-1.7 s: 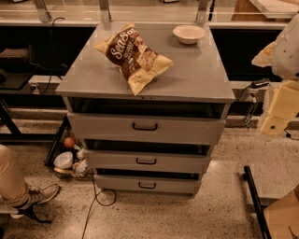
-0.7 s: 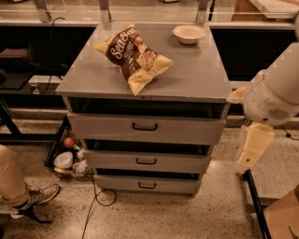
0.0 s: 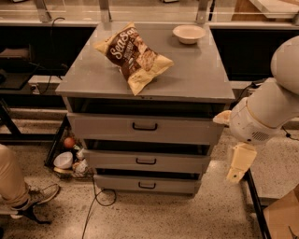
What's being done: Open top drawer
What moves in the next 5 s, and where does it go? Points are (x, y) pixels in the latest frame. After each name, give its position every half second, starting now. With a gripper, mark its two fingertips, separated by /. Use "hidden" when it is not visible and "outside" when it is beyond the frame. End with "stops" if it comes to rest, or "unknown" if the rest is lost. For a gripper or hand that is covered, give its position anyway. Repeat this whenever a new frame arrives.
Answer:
gray top drawer: (146, 122) (146, 122) (146, 122) (146, 122) (146, 122) (146, 123) (146, 123) (146, 126) (146, 127) (146, 128) (145, 130)
robot gripper with yellow fingers: (214, 119)/(231, 180) (206, 118)/(219, 175) (203, 114)/(210, 168) (201, 110)/(204, 162) (197, 108)/(198, 159) (192, 112)/(191, 153) (186, 116)/(184, 147) (185, 122)/(184, 137) (185, 123)/(184, 136) (185, 125)/(184, 137) (185, 129)/(185, 141)

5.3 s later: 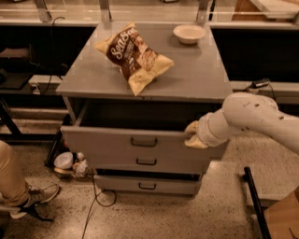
robot gripper with yellow fingers: (185, 131)/(185, 143) (185, 131)/(185, 143) (186, 135)/(186, 147) (187, 137)/(186, 149) (186, 136)/(186, 148) (187, 141)/(187, 152) (187, 141)/(187, 153) (190, 132)/(189, 165) (192, 123)/(192, 178) (191, 128)/(192, 177) (189, 134)/(192, 176)

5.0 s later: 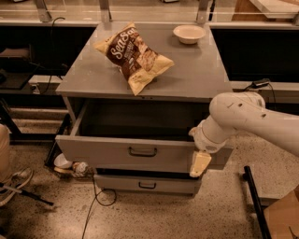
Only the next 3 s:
gray top drawer: (144, 136) (144, 139) (144, 147) (143, 150) (143, 154) (143, 156) (143, 157)
robot gripper with yellow fingers: (189, 134)/(192, 176) (192, 145)/(194, 174) (198, 158)/(199, 180) (200, 165)/(200, 186) (203, 173)/(201, 192) (204, 179)/(202, 201) (206, 179)/(202, 211)

